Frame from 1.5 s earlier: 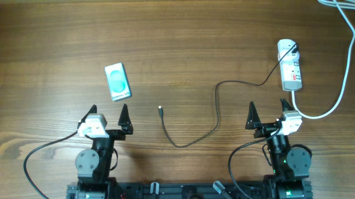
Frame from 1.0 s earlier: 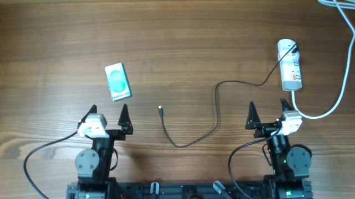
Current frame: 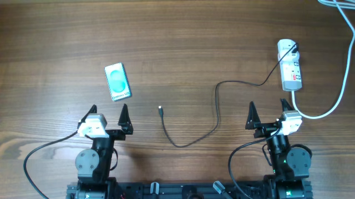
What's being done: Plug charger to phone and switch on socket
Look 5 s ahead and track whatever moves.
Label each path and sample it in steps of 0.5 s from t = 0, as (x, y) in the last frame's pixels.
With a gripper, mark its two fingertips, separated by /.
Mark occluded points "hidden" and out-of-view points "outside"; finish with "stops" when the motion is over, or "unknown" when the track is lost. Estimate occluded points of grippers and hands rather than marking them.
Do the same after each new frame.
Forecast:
robot's left gripper: (96, 106)/(125, 105) (96, 106)/(125, 105) (96, 106)/(125, 105) (96, 106)/(125, 105) (96, 105)/(125, 105) (81, 99)/(113, 97) (65, 86)/(103, 84) (84, 47)/(117, 41) (102, 62)/(123, 56) (114, 72)/(116, 71) (108, 82)/(132, 73)

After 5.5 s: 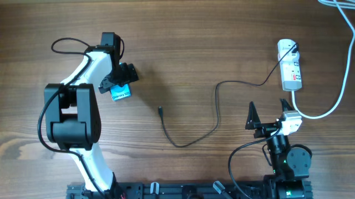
blue-screen Galaxy smartphone: (118, 82) (120, 82) (149, 90) (158, 92) (157, 92) (151, 94) (148, 93) (151, 87) stops
robot's left gripper: (110, 89)/(133, 81) (116, 95)/(135, 88) (142, 101)/(162, 100) (150, 99)/(174, 98) (145, 93)/(169, 89) (131, 96)/(154, 89) (140, 98)/(161, 91) (139, 94)/(162, 87) (141, 91)/(165, 85) (138, 91)/(160, 84) (141, 90)/(161, 86)

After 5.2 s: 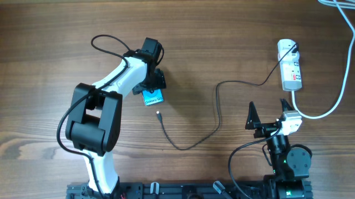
blue-screen Galaxy smartphone: (151, 86) (151, 86) (150, 88) (152, 87) (161, 82) (170, 84) (177, 86) (178, 87) (179, 87) (178, 82) (172, 64)
robot's left gripper: (142, 90)/(160, 86) (143, 90)/(162, 86) (145, 91)/(161, 87) (141, 87)/(157, 81) (153, 84)/(167, 77) (163, 87)/(178, 81) (173, 91)/(188, 86) (175, 93)/(191, 88) (174, 92)/(193, 86) (169, 82)/(188, 74) (182, 56)/(184, 53)
robot's right gripper: (251, 103)/(281, 100) (251, 103)/(281, 100) (251, 103)/(281, 100) (251, 103)/(281, 100) (228, 113)/(246, 105) (213, 73)/(223, 80) (181, 94)/(195, 97) (177, 97)/(187, 99) (185, 99)/(186, 99) (183, 91)/(184, 91) (173, 76)/(173, 76)

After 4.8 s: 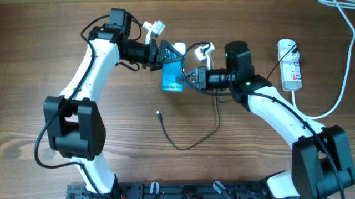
blue-screen Galaxy smartphone: (174, 67) (170, 61) (174, 60) (175, 58) (175, 58) (174, 58) (172, 58) (168, 59) (163, 64) (157, 69) (151, 79)
robot's left gripper: (176, 63)/(184, 58) (183, 55)/(183, 53) (182, 56)/(182, 52) (181, 56)/(181, 52) (180, 57)/(181, 52) (180, 58)/(182, 55) (177, 55)/(178, 53) (177, 55)/(178, 53) (178, 56)/(178, 56) (153, 70)/(153, 70) (137, 77)/(137, 77)
robot's right gripper: (177, 81)/(177, 81) (173, 77)/(173, 77) (181, 73)/(181, 73) (183, 68)/(183, 69) (184, 68)/(184, 68) (183, 77)/(183, 77) (177, 74)/(177, 74) (177, 68)/(177, 69) (175, 67)/(181, 71) (180, 91)/(190, 95) (163, 135)/(163, 135)

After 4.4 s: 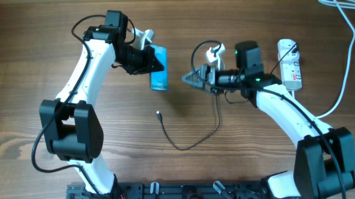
blue-screen Galaxy smartphone: (159, 67) (153, 77) (147, 87) (137, 85) (124, 75) (119, 71) stops
black charger cable: (217, 103) (217, 103) (217, 103) (217, 103) (217, 103) (217, 103) (219, 102) (230, 99) (239, 97) stops
robot's left gripper: (162, 69)/(162, 69) (137, 75)/(138, 75) (143, 89)/(143, 89) (145, 92)/(145, 92) (135, 80)/(135, 80) (120, 71)/(120, 70) (119, 71)/(119, 71) (119, 72)/(119, 72) stops
robot's right gripper: (183, 81)/(193, 86) (162, 131)/(162, 131) (177, 148)/(187, 141) (179, 144)/(194, 131) (174, 132)/(183, 124) (163, 116)/(165, 115) (160, 122)/(163, 120) (204, 103)/(204, 103) (210, 102)/(218, 99) (210, 103)/(217, 102) (208, 100)/(211, 101)

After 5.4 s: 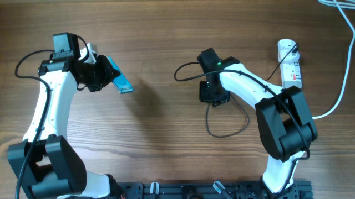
blue-screen Galaxy smartphone: (118, 74) (123, 57) (131, 52) (133, 53) (136, 55) (139, 57) (142, 58) (141, 58) (142, 58) (145, 58) (147, 58)
black charger cable: (236, 99) (226, 100) (218, 101) (214, 100) (213, 98) stops
robot's left gripper: (118, 74)/(119, 74) (125, 62)/(125, 62) (138, 50)/(138, 50) (139, 51)/(139, 51) (143, 55)/(143, 55) (150, 57)/(150, 57) (148, 56)/(148, 56) (147, 56)/(147, 56) (146, 56)/(147, 55) (153, 58)/(153, 58) (154, 58)/(154, 58)
robot's right gripper: (209, 101)/(210, 101) (186, 100)/(186, 100) (165, 113)/(165, 113) (160, 100)/(160, 100) (149, 109)/(150, 109) (154, 100)/(154, 100) (155, 98)/(155, 97) (155, 98)/(155, 98) stops

